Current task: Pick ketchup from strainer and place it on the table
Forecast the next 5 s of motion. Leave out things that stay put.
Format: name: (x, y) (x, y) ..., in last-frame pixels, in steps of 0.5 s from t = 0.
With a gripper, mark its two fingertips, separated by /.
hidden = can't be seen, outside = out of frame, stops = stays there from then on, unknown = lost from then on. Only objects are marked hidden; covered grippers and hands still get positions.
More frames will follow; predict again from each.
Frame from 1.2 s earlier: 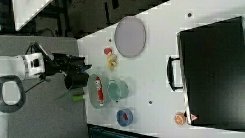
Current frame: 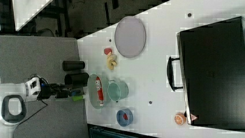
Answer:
red ketchup bottle: (99, 90) (99, 90) (99, 90) (100, 90) (100, 89) (100, 91) (91, 92) (81, 94) (89, 86) (106, 73) (121, 67)
black robot gripper: (83, 93)/(76, 88) (90, 94)/(84, 91) (97, 96)/(92, 94) (102, 95)/(97, 95) (104, 92)/(100, 91) (103, 92)/(100, 92) (95, 93)/(90, 93) (86, 95)/(81, 94) (94, 88)/(88, 87) (112, 75)/(105, 75) (127, 70)/(120, 70)

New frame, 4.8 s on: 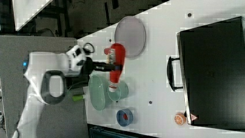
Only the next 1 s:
red ketchup bottle: (116, 65) (128, 70) (140, 76)
black robot gripper: (122, 67)/(115, 68) (134, 73)/(127, 73) (145, 78)/(139, 78)

